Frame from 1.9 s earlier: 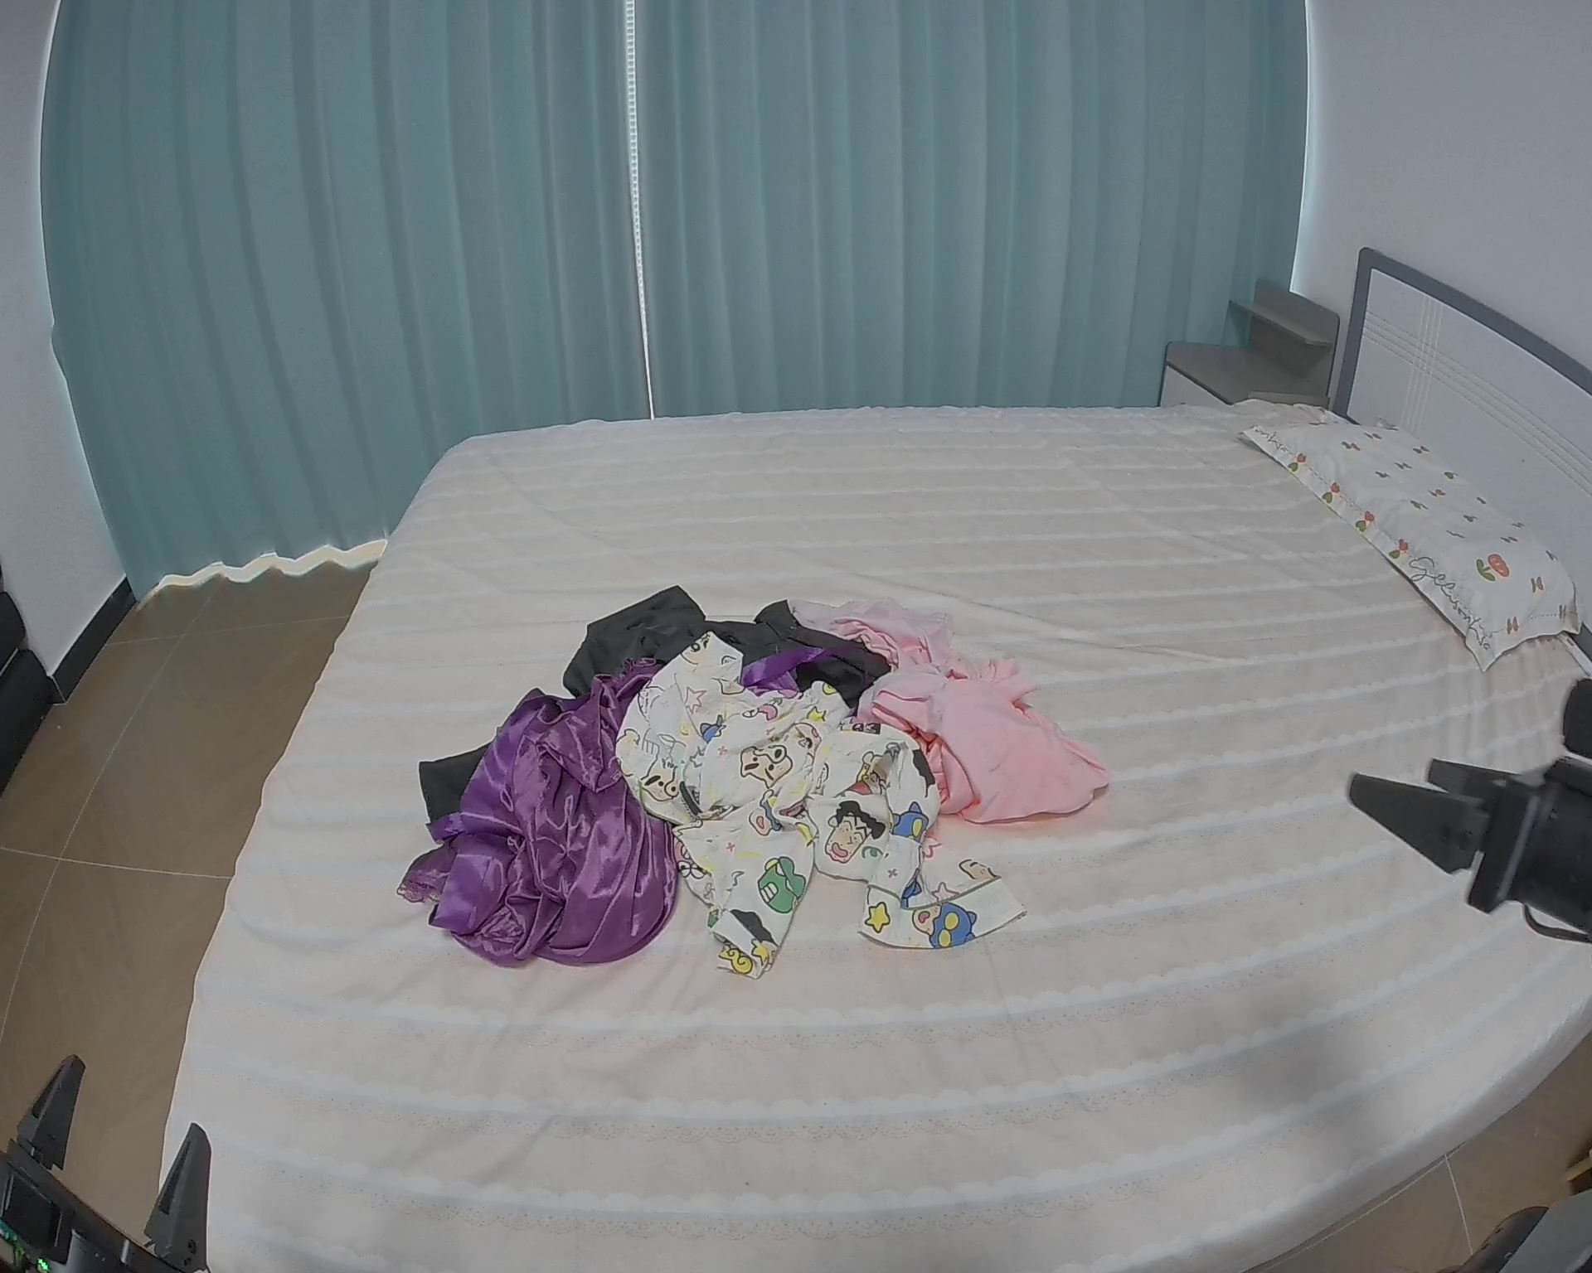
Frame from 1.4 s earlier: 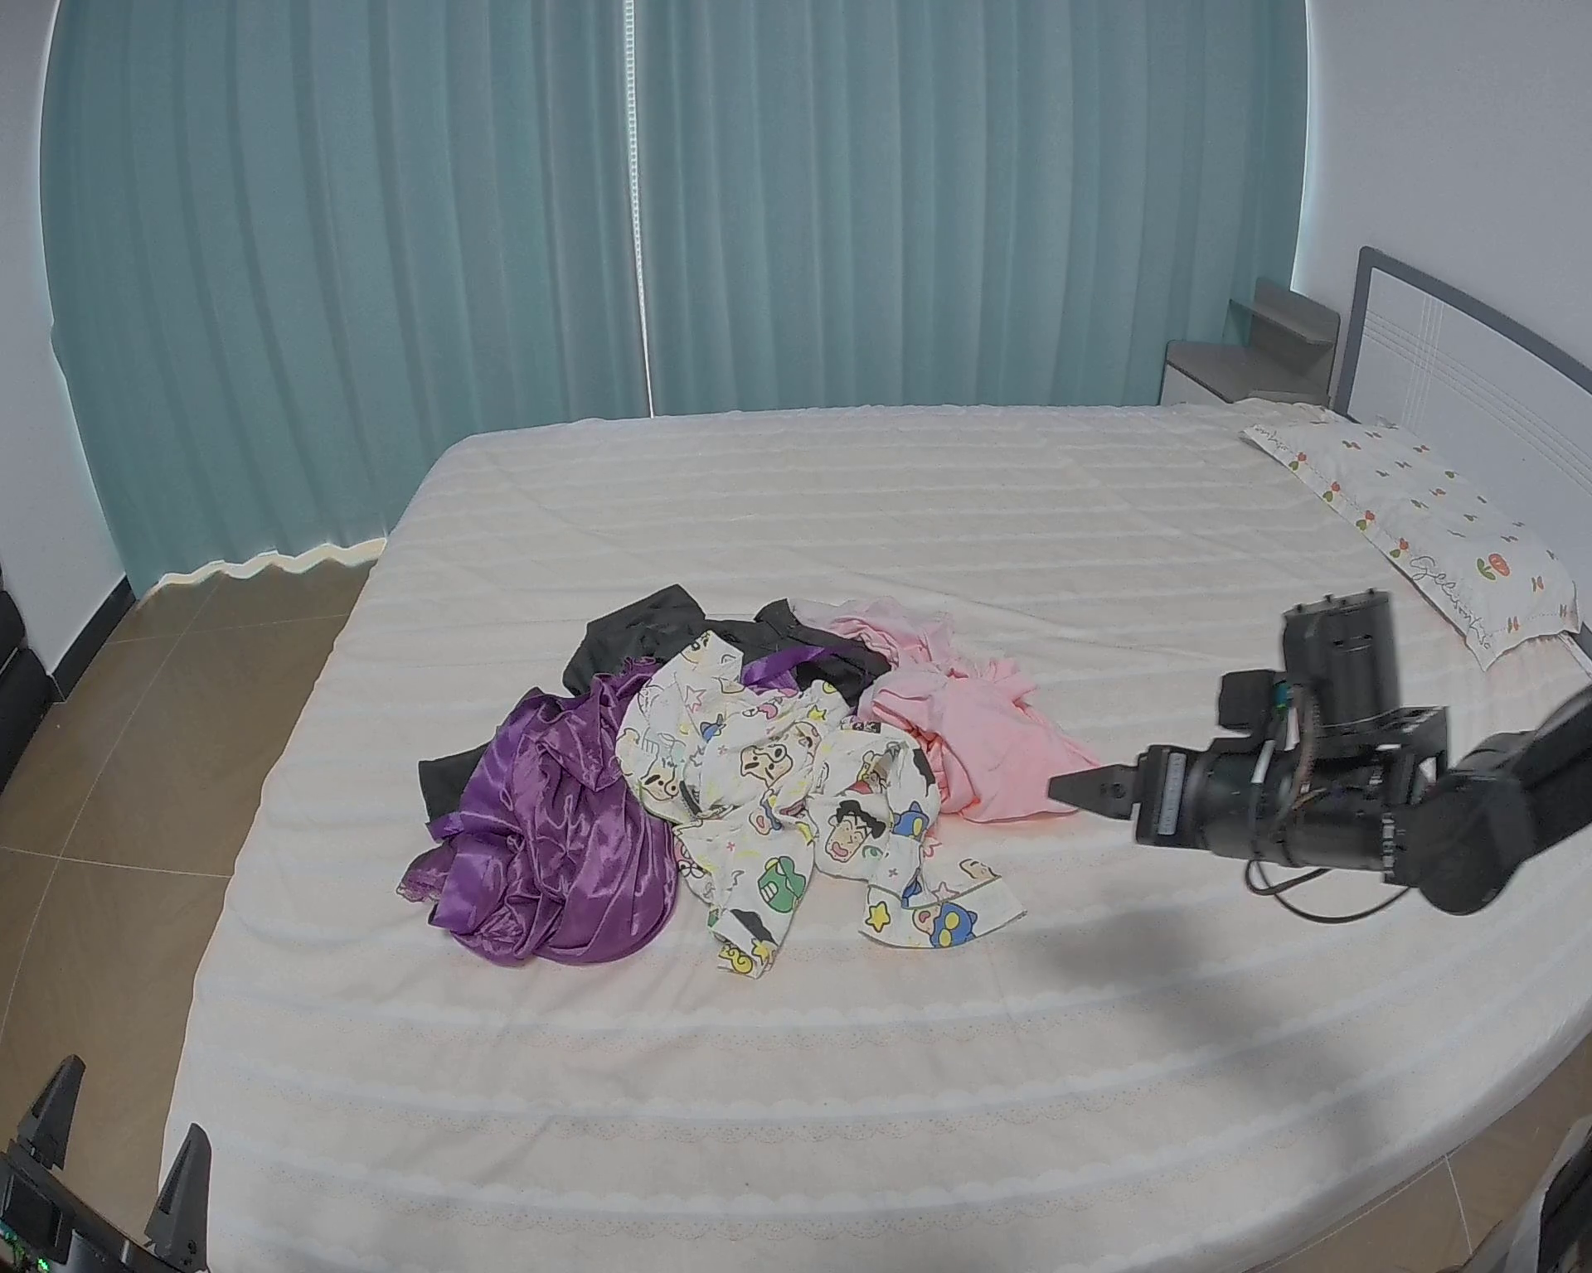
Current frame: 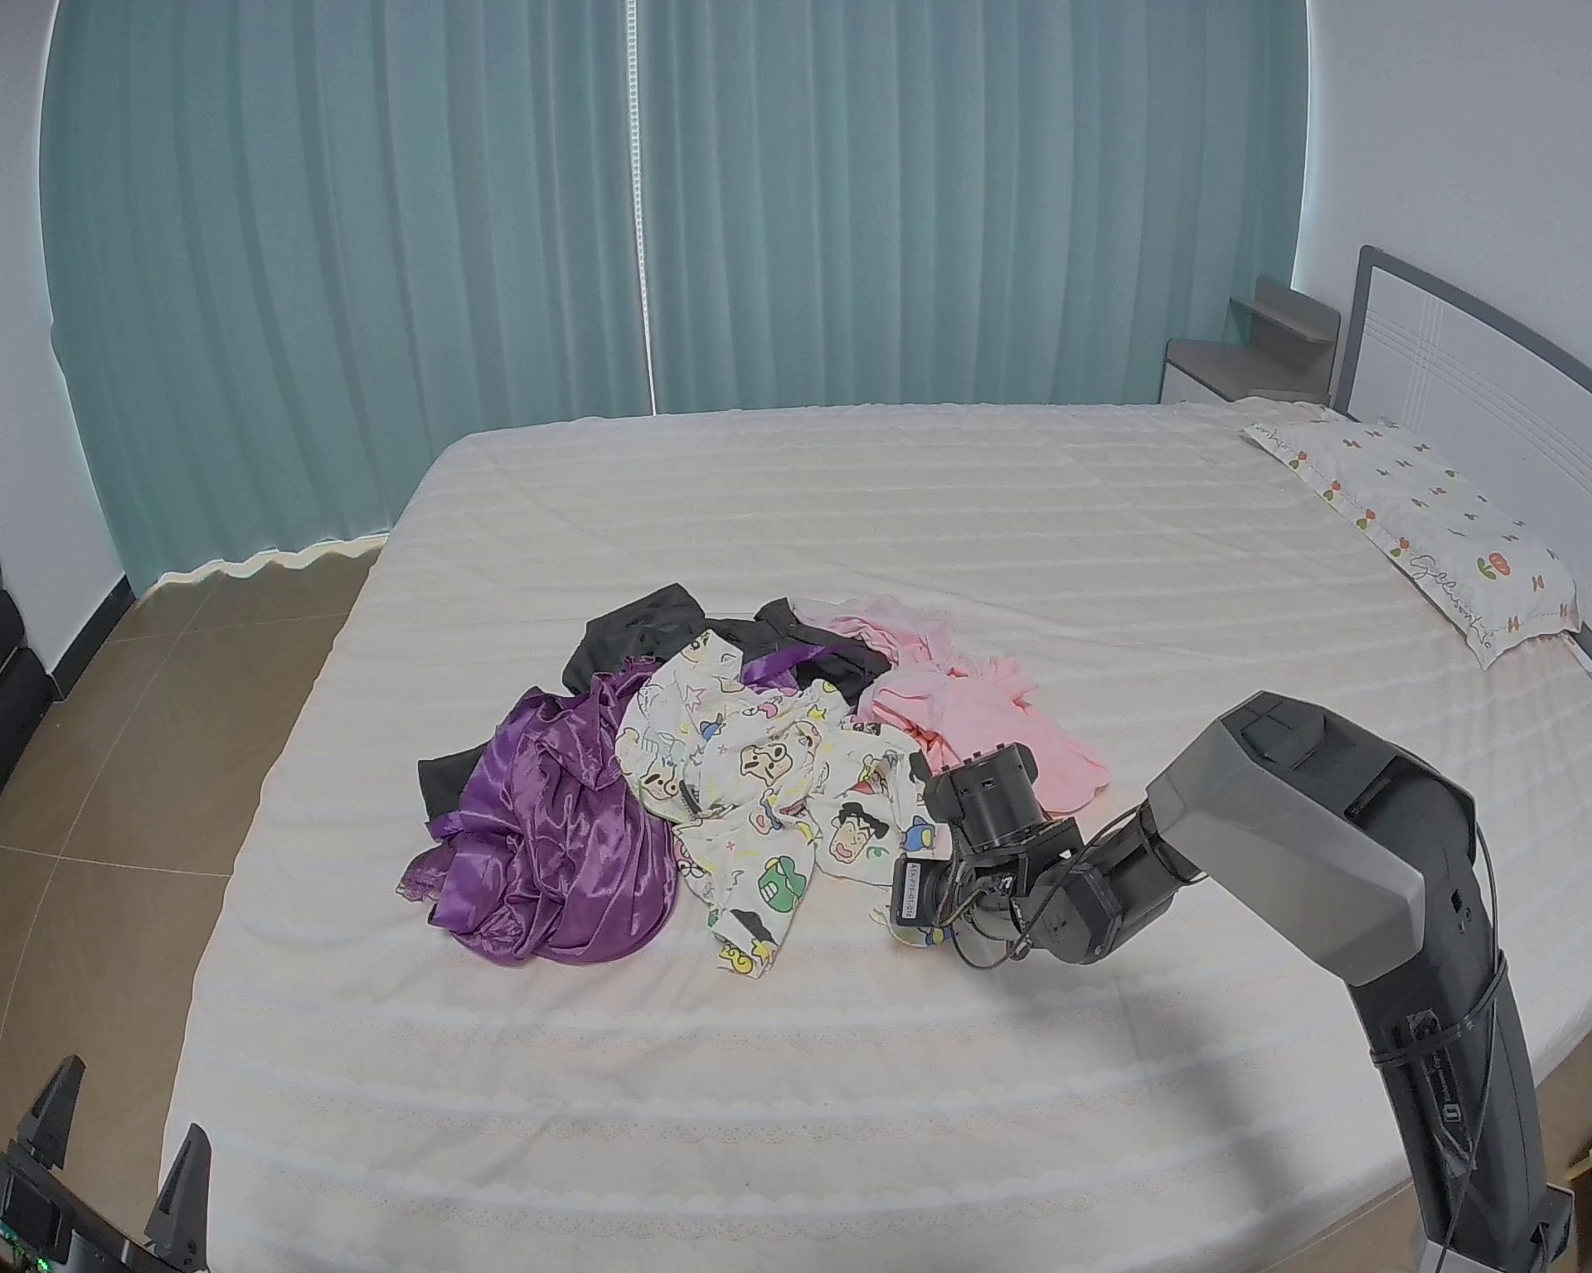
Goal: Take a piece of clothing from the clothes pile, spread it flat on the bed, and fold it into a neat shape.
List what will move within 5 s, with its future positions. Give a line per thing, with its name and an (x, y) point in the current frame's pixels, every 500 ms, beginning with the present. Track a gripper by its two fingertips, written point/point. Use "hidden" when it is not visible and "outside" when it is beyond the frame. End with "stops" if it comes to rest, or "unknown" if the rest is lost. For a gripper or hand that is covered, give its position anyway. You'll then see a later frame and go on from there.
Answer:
white cartoon-print shirt: (791, 798) (796, 806) (852, 841) (898, 860) (900, 838) (888, 801) (878, 792) (876, 785) (882, 773) (892, 779) (904, 778)
robot's left gripper: (82, 1062)/(196, 1127) (82, 1062)/(196, 1127) (82, 1062)/(197, 1128) (19, 992)/(111, 1063) (215, 894)/(309, 995) (586, 856)/(730, 916) (700, 882)/(857, 899) (700, 835)/(844, 828) (630, 936)/(765, 938) (676, 949)/(703, 949) (581, 859)/(587, 858)
robot's right gripper: (927, 893)/(932, 893) (973, 936)/(979, 937) (1071, 881)/(1075, 881) (1152, 762)/(1155, 762) (1078, 559)/(1081, 561) (952, 407)/(958, 411) (907, 413)/(914, 417) (918, 415)/(925, 420) (941, 400)/(947, 405) (981, 435)/(987, 439) (1108, 522)/(1114, 525)

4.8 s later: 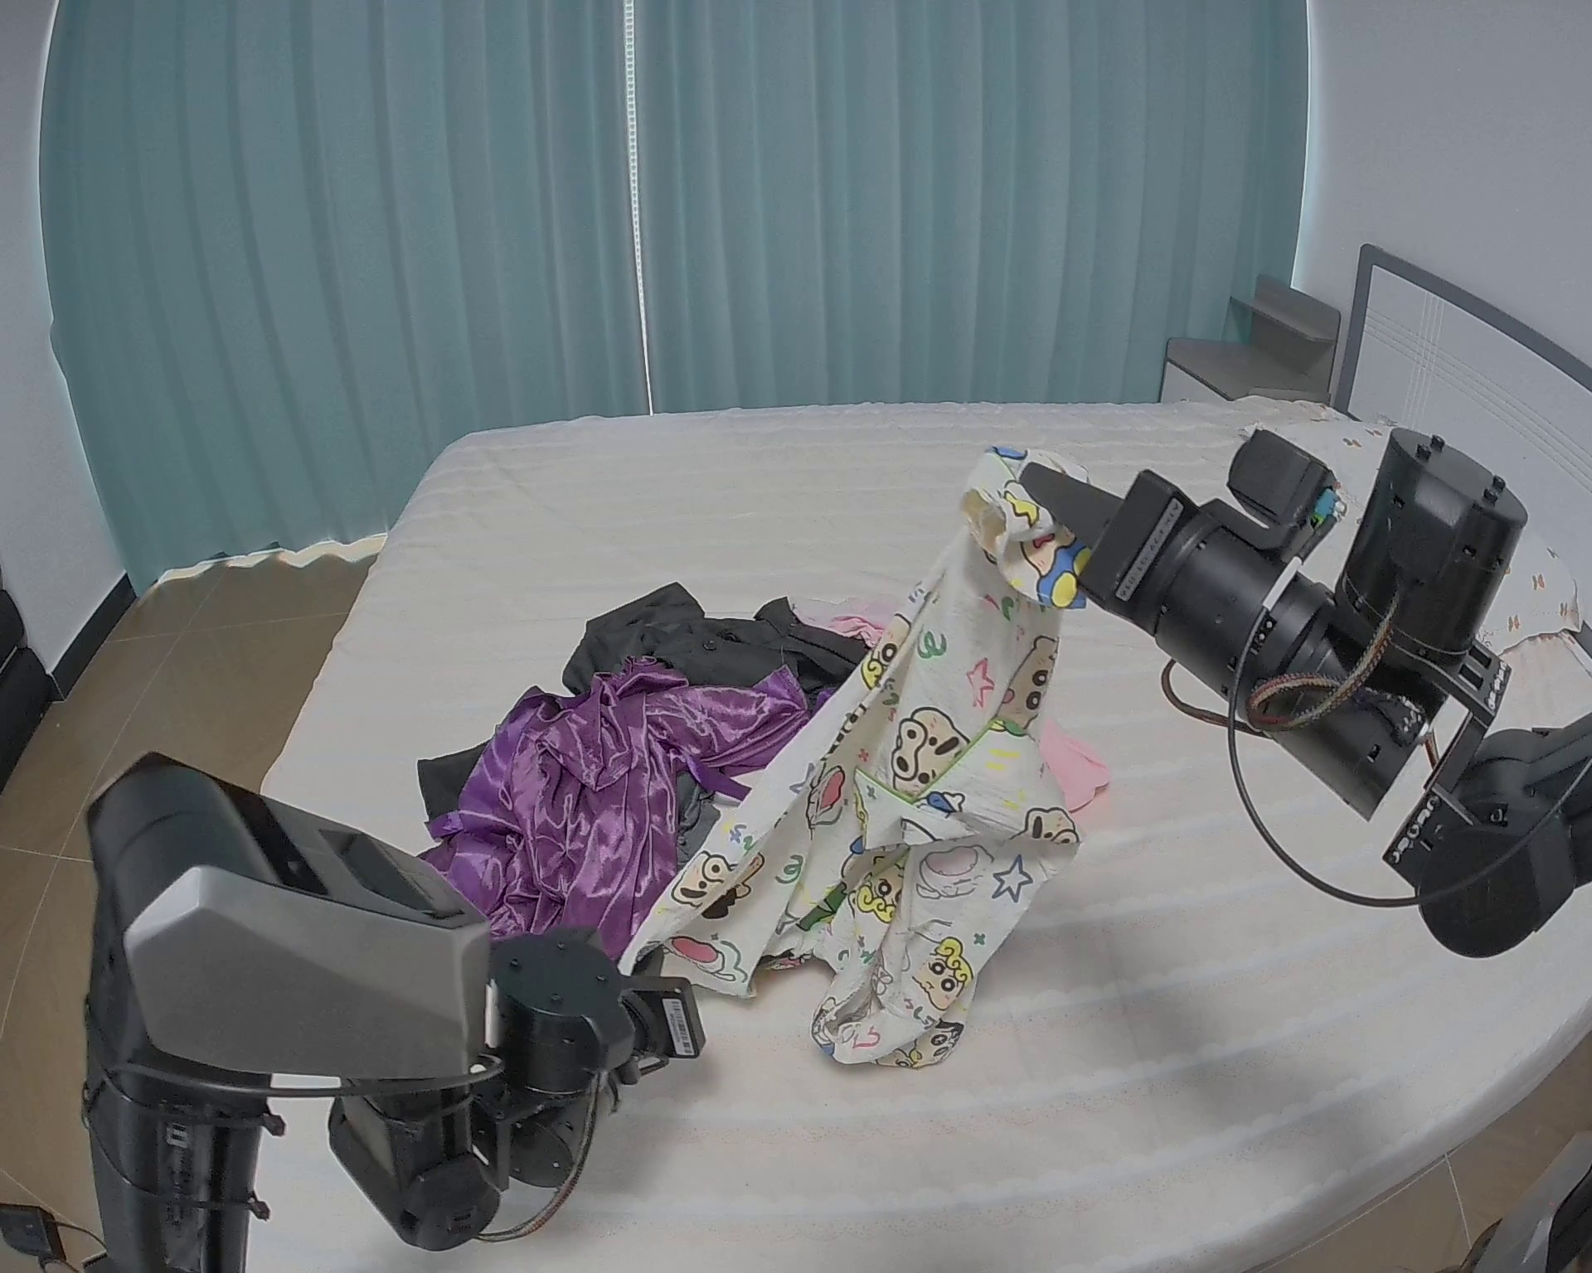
white cartoon-print shirt: (905, 796) (903, 751) (893, 572) (866, 669) (891, 729) (925, 691) (926, 727) (929, 730) (934, 712) (944, 698) (954, 684)
robot's left gripper: (629, 934)/(636, 934) (519, 669)/(525, 667) (394, 367)/(400, 362) (393, 482)/(399, 478) (438, 584)/(443, 580) (452, 590)/(457, 585) (474, 585)/(479, 580) (493, 573)/(499, 568) (525, 569)/(531, 565) (525, 564)/(531, 559) (524, 551)/(530, 546)
robot's right gripper: (1053, 493)/(1058, 497) (1195, 467)/(1199, 471) (1307, 250)/(1311, 256) (1265, 373)/(1269, 378) (1247, 431)/(1251, 436) (1278, 397)/(1282, 402) (1282, 396)/(1286, 402) (1273, 402)/(1277, 407) (1290, 386)/(1294, 392) (1303, 382)/(1307, 388) (1314, 359)/(1318, 365)

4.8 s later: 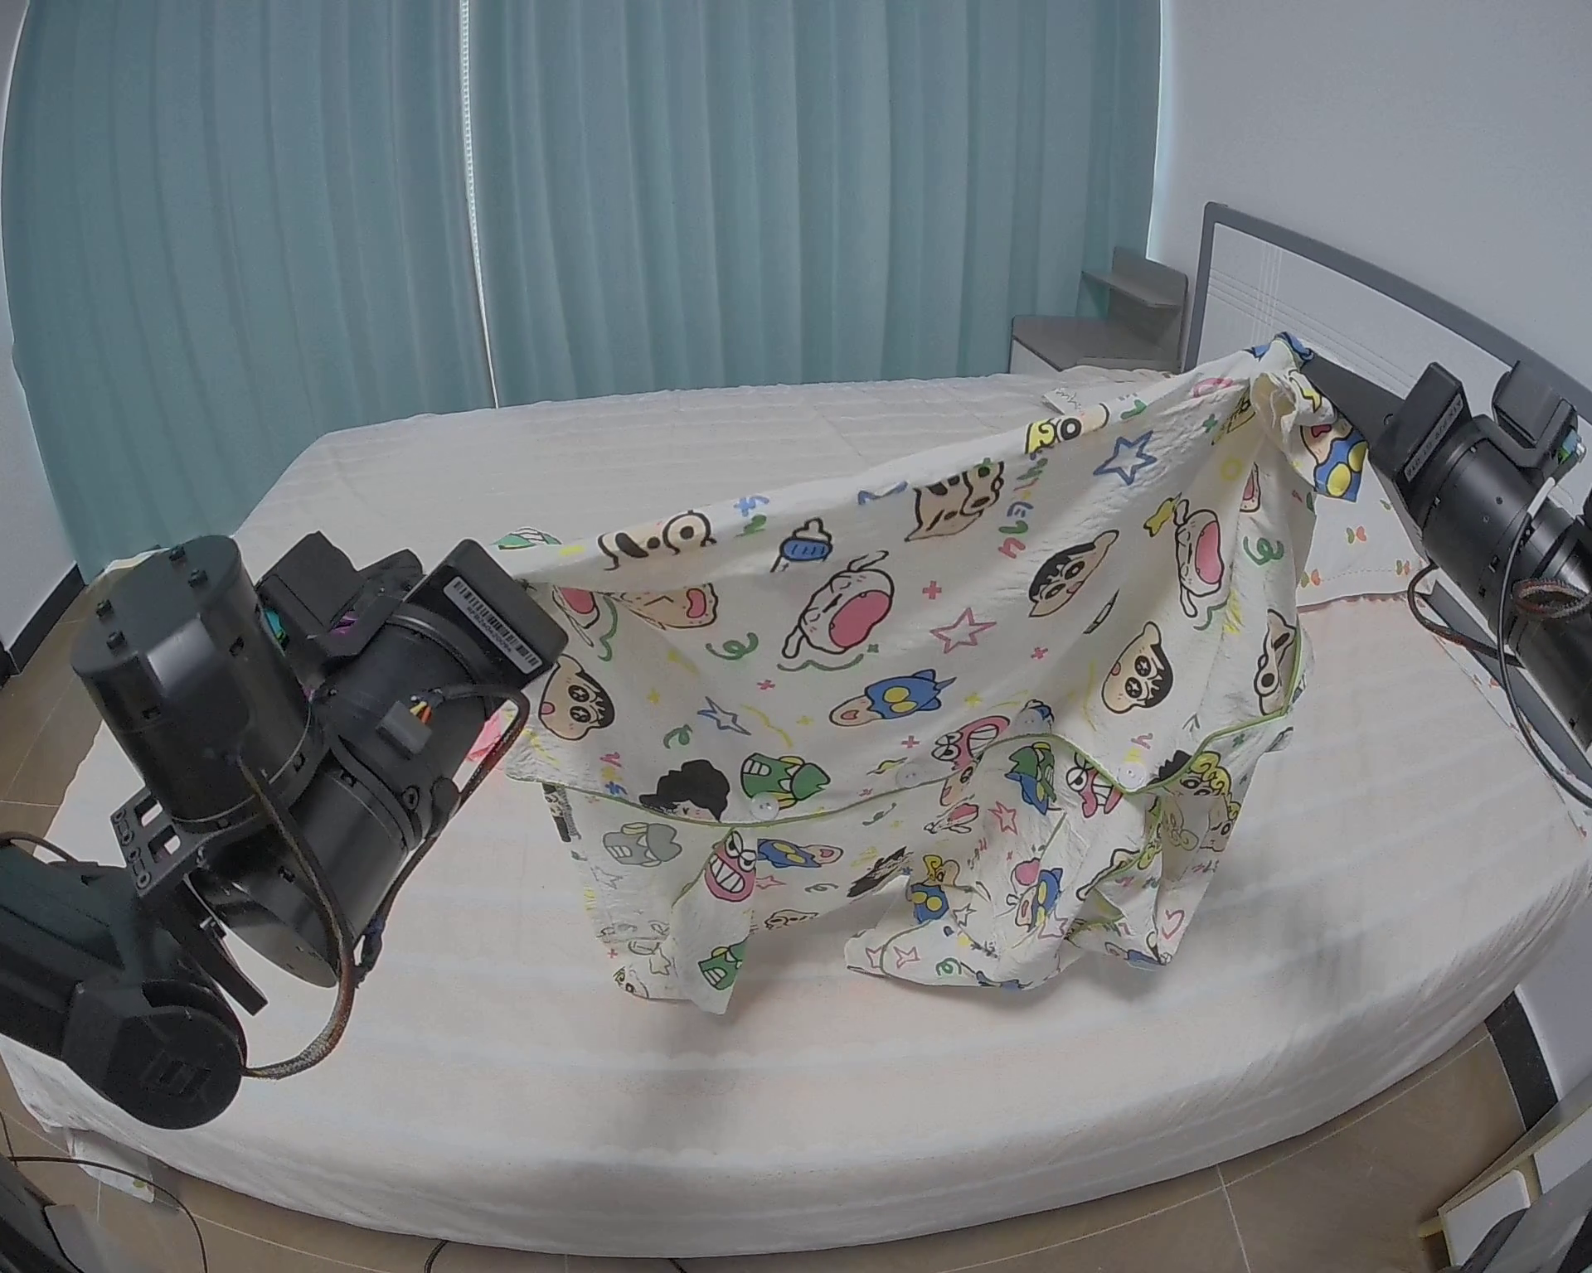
white cartoon-print shirt: (950, 686) (960, 681) (935, 666) (917, 720) (917, 811) (926, 798) (932, 849) (919, 905) (909, 947) stops
robot's left gripper: (523, 551)/(529, 546) (509, 549)/(514, 544) (393, 502)/(398, 497) (347, 542)/(353, 537) (436, 636)/(442, 632) (541, 613)/(547, 610) (608, 639)/(614, 636) (634, 699)/(642, 696) (570, 718)/(664, 676) (524, 759)/(612, 706) (551, 879)/(647, 808)
robot's right gripper: (1312, 366)/(1316, 372) (1327, 357)/(1331, 363) (1401, 338)/(1402, 344) (1439, 345)/(1439, 351) (1353, 490)/(1355, 494) (1283, 495)/(1287, 499) (1221, 538)/(1225, 541) (1156, 604)/(1159, 607) (1108, 593)/(1179, 641) (1153, 631)/(1217, 688) (1214, 710)/(1279, 774)

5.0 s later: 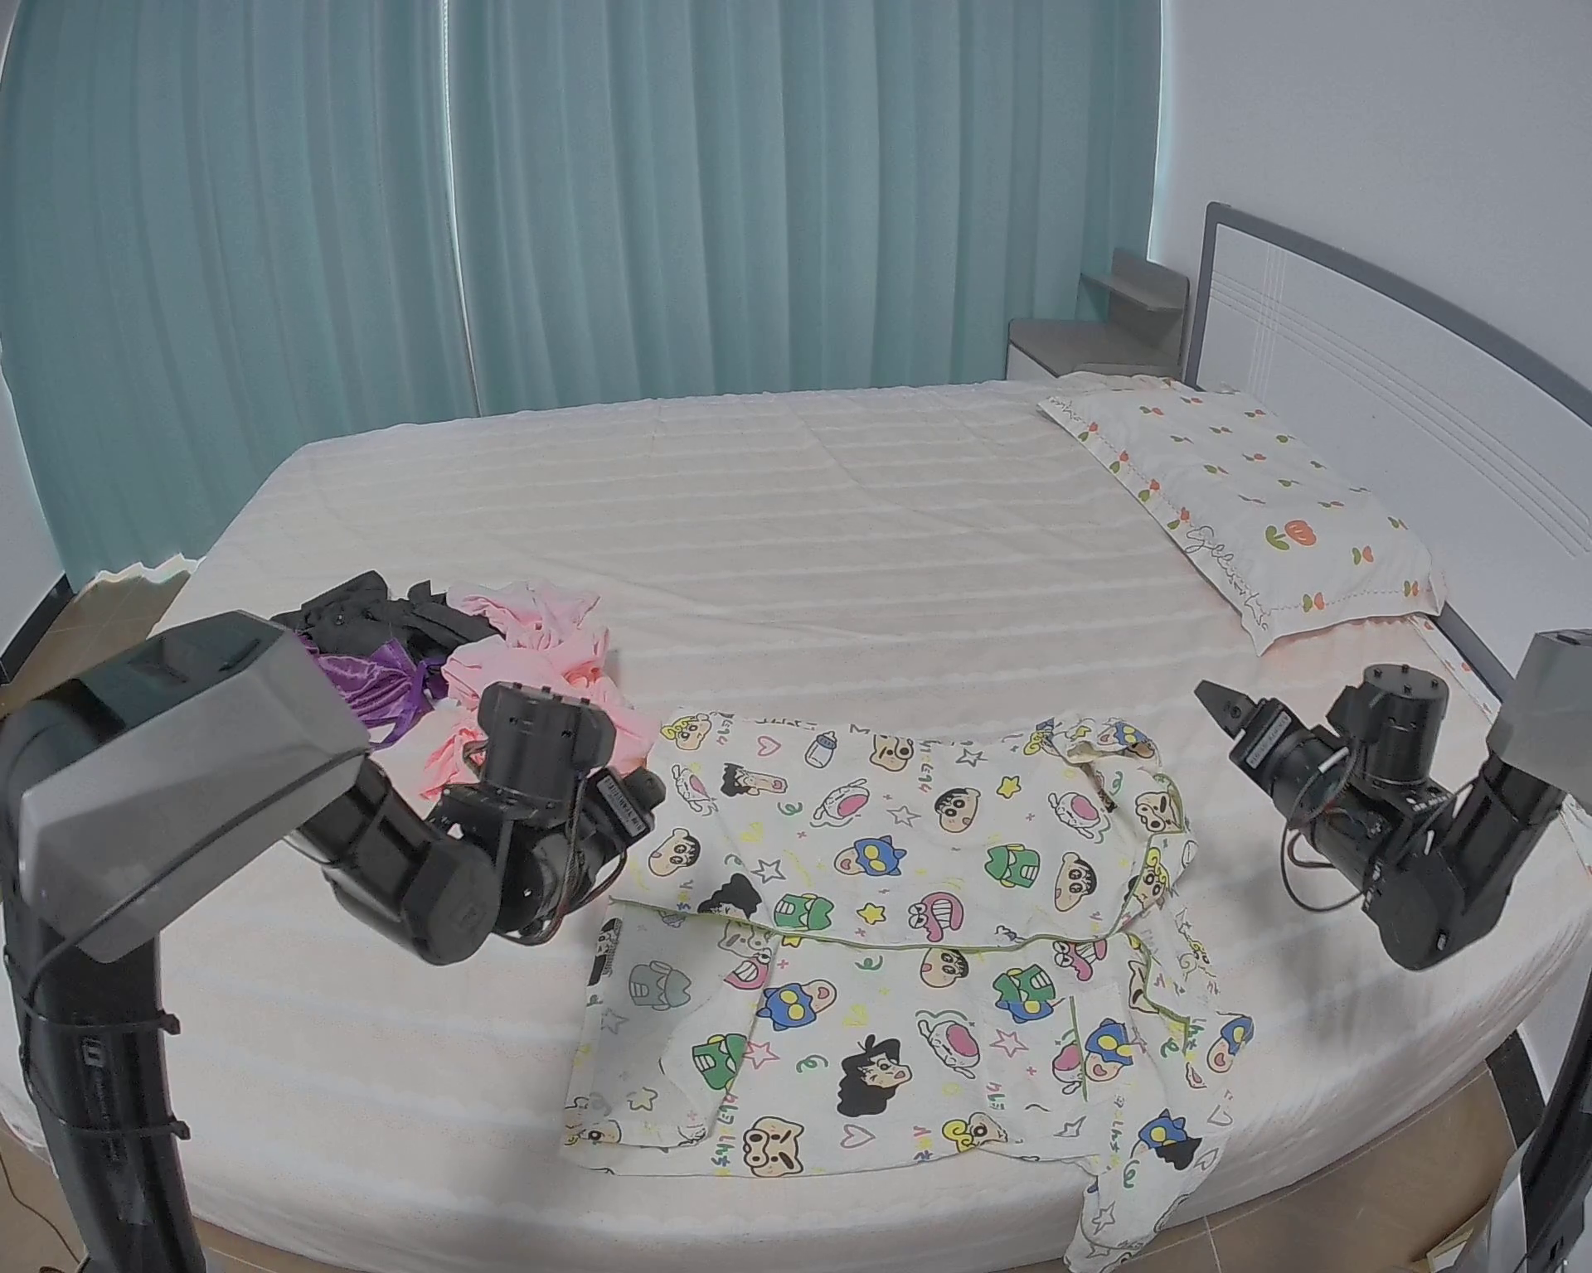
robot's left gripper: (551, 879)/(647, 808) (595, 1101)/(710, 1034) (628, 1092)/(740, 1024) (658, 1079)/(765, 1015) (687, 1036)/(695, 1031) (650, 943)/(656, 940) (593, 900)/(598, 897) (566, 919)/(591, 907) (482, 940)/(565, 880) (492, 976)/(550, 884) (494, 984)/(547, 887)
robot's right gripper: (1214, 710)/(1279, 774) (1269, 810)/(1320, 886) (1246, 817)/(1299, 889) (1242, 818)/(1295, 890) (1238, 821)/(1292, 892) (1238, 820)/(1292, 891) (1237, 820)/(1292, 891) (1234, 822)/(1291, 892) (1271, 828)/(1340, 882) (1247, 921)/(1334, 927) (1189, 924)/(1278, 921)

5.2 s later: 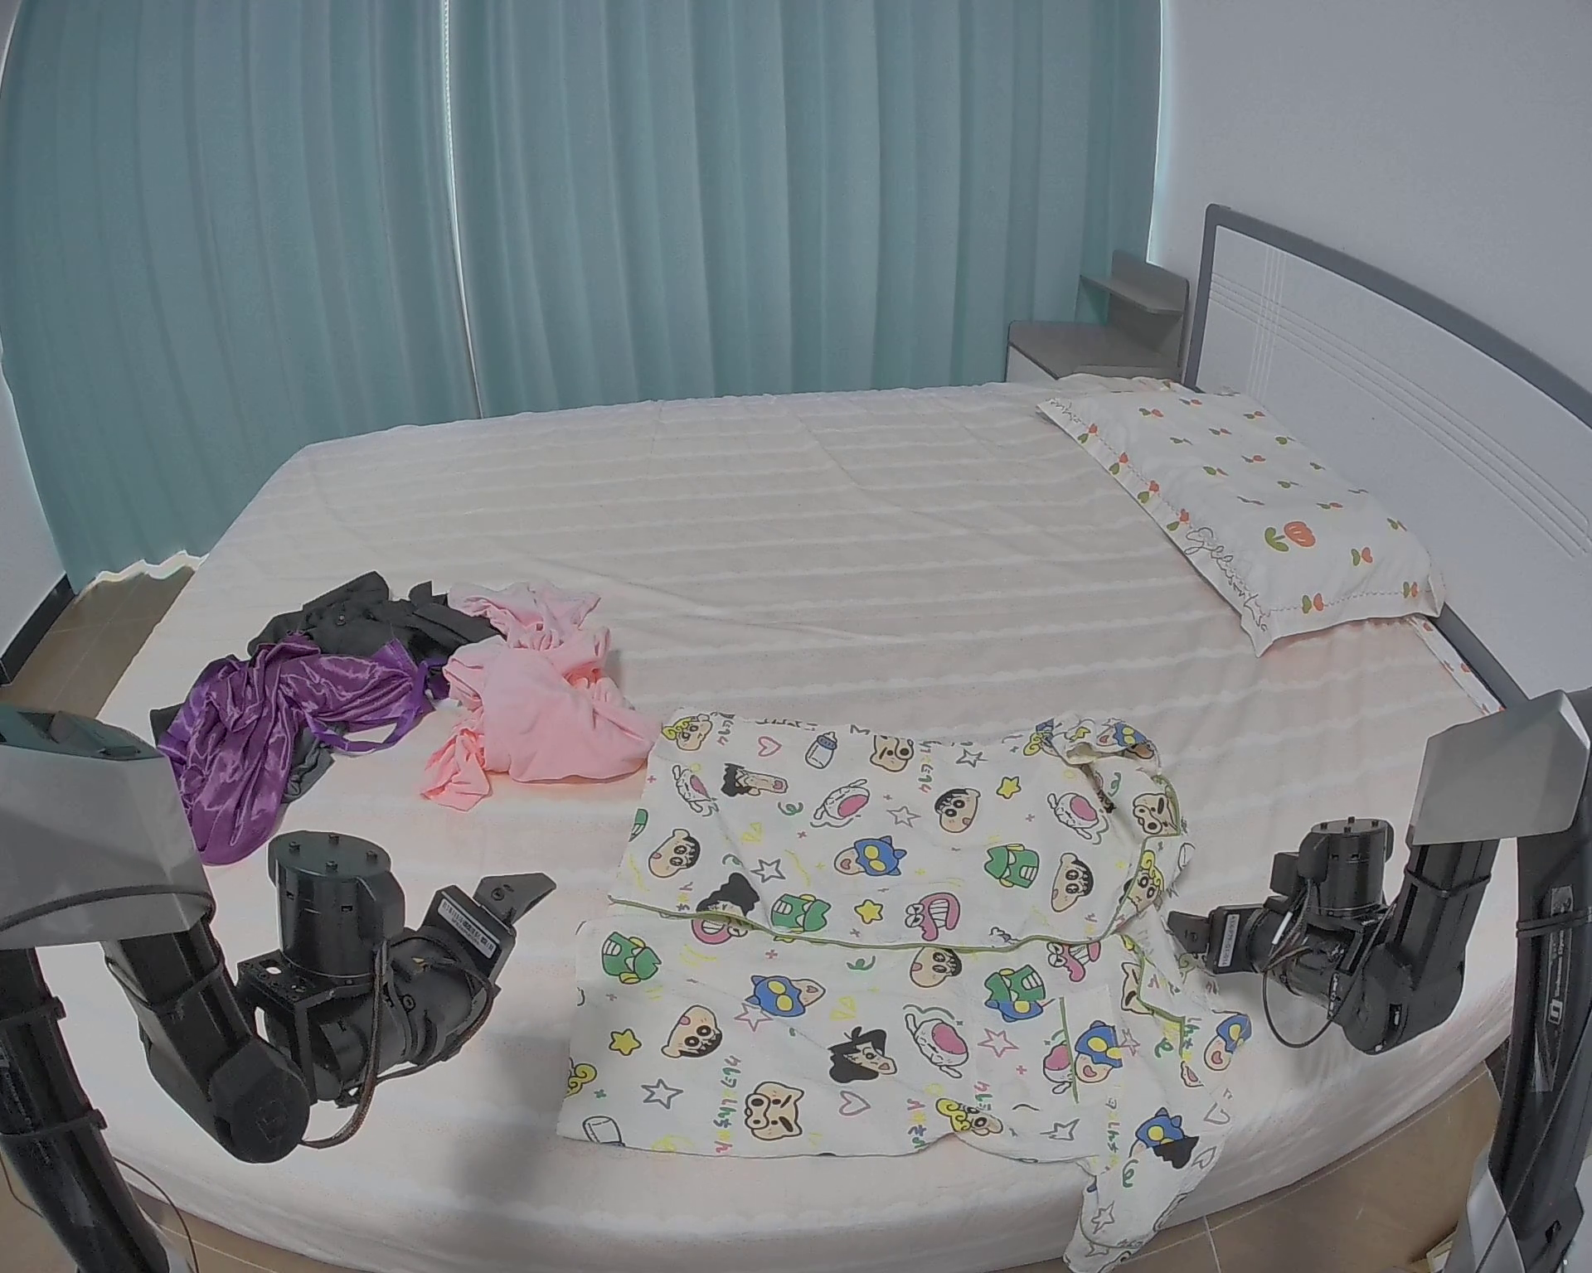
white cartoon-print shirt: (903, 950) (903, 950) (903, 950) (908, 949) (936, 945) (965, 935) (978, 931) (980, 930) (980, 896) (980, 884) (980, 880)
robot's left gripper: (496, 986)/(549, 889) (501, 999)/(556, 904) (501, 1002)/(557, 908) (501, 1002)/(557, 908) (502, 1003)/(559, 910) (510, 1014)/(569, 922) (541, 1059)/(606, 972) (558, 1088)/(630, 1007) (587, 1106)/(668, 1032) (614, 1074)/(716, 1026) (647, 1053)/(727, 1021)
robot's right gripper: (1172, 913)/(1262, 909) (1150, 920)/(1240, 914) (1180, 926)/(1194, 925) (1218, 911)/(1223, 911) (1302, 859)/(1307, 860) (1325, 814)/(1330, 815) (1287, 804)/(1362, 821) (1304, 848)/(1376, 872) (1295, 910)/(1363, 932) (1277, 946)/(1346, 963) (1248, 1002)/(1319, 1013)

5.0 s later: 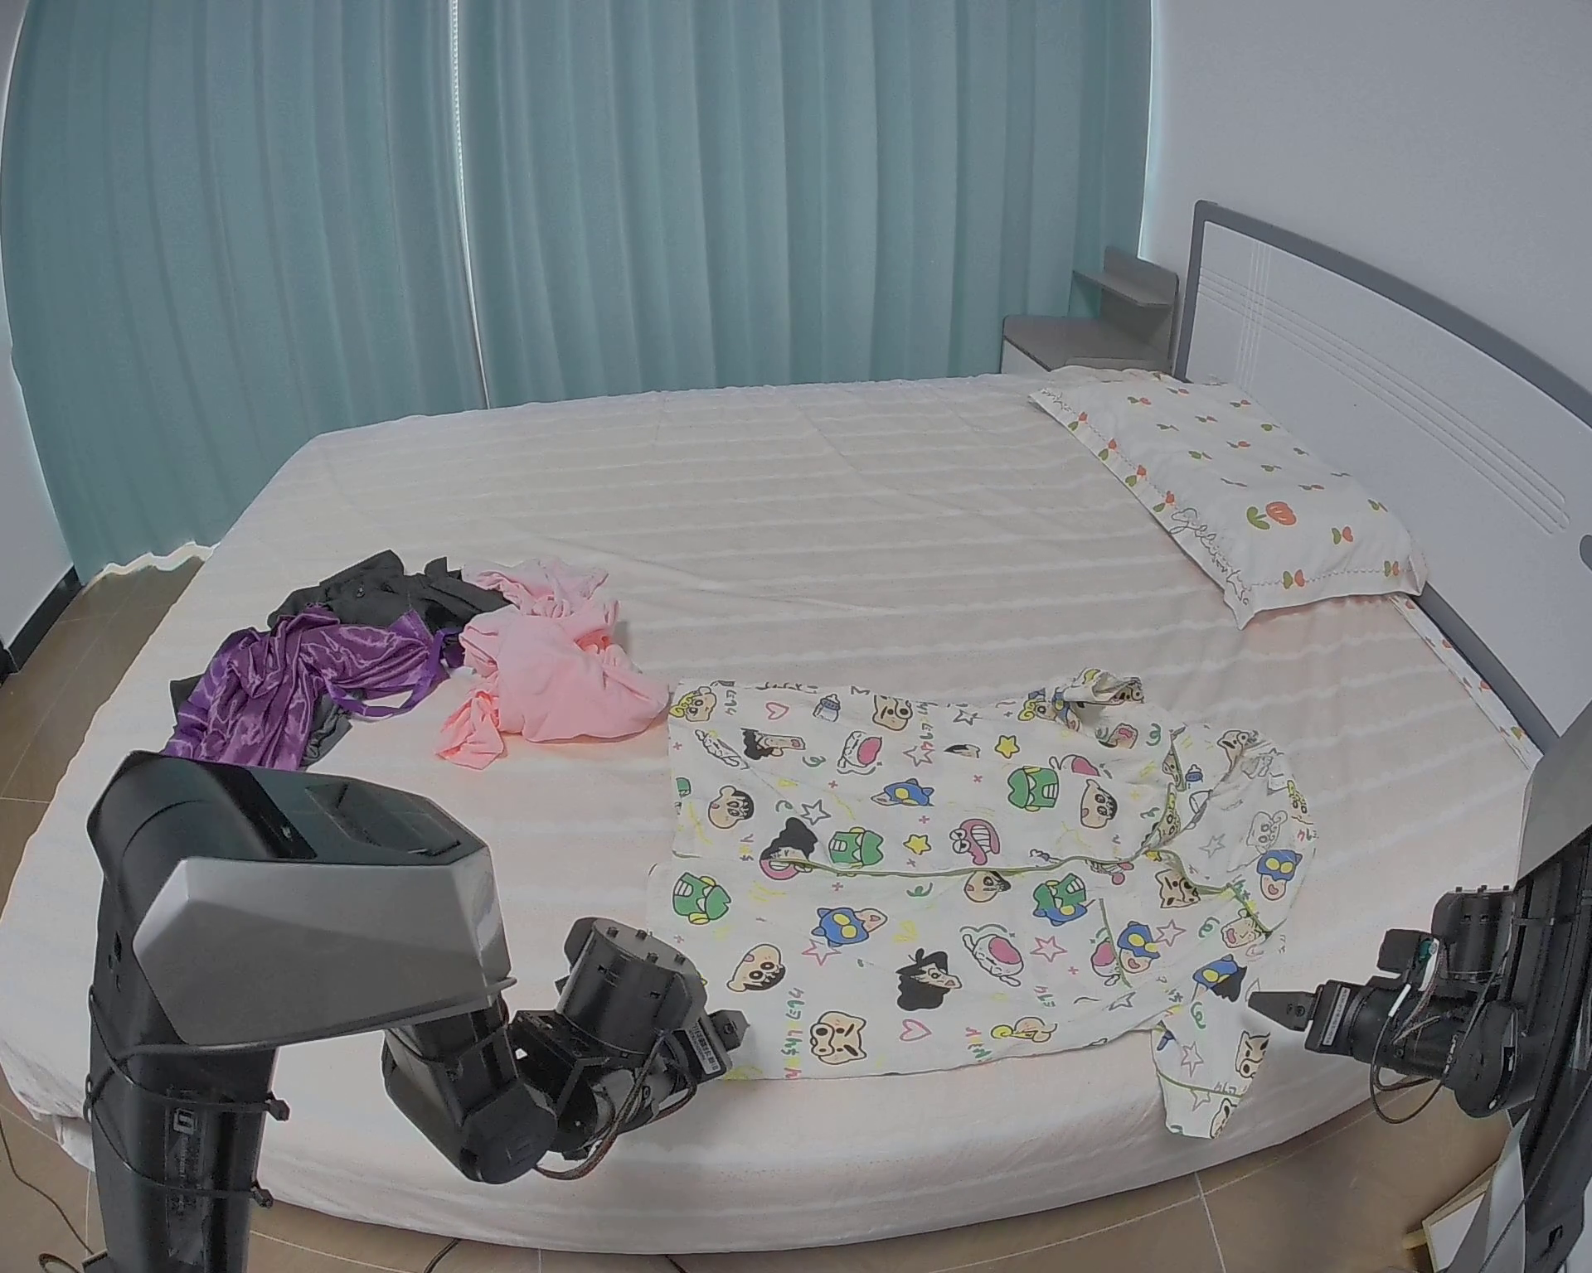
white cartoon-print shirt: (980, 880) (980, 870) (980, 868) (980, 868) (980, 866) (978, 862) (971, 867) (962, 882) (954, 893) (947, 904) (940, 912)
robot's left gripper: (647, 1053)/(727, 1021) (655, 1012)/(660, 1010) (651, 995)/(656, 993) (648, 999)/(653, 997) (641, 999)/(646, 996) (630, 997)/(635, 995) (626, 1022)/(632, 1021) (611, 1059)/(617, 1058) (607, 1080)/(613, 1079) (603, 1092)/(609, 1091) (591, 1131)/(597, 1130)
robot's right gripper: (1248, 1002)/(1319, 1013) (1197, 1065)/(1275, 1058) (1182, 1072)/(1263, 1056) (1211, 1090)/(1223, 1087) (1241, 1055)/(1245, 1055) (1275, 1027)/(1279, 1027) (1287, 1029)/(1292, 1027) (1286, 1057)/(1291, 1056) (1243, 1096)/(1317, 1062) (1257, 1059)/(1338, 1034) (1263, 1049)/(1341, 1032)

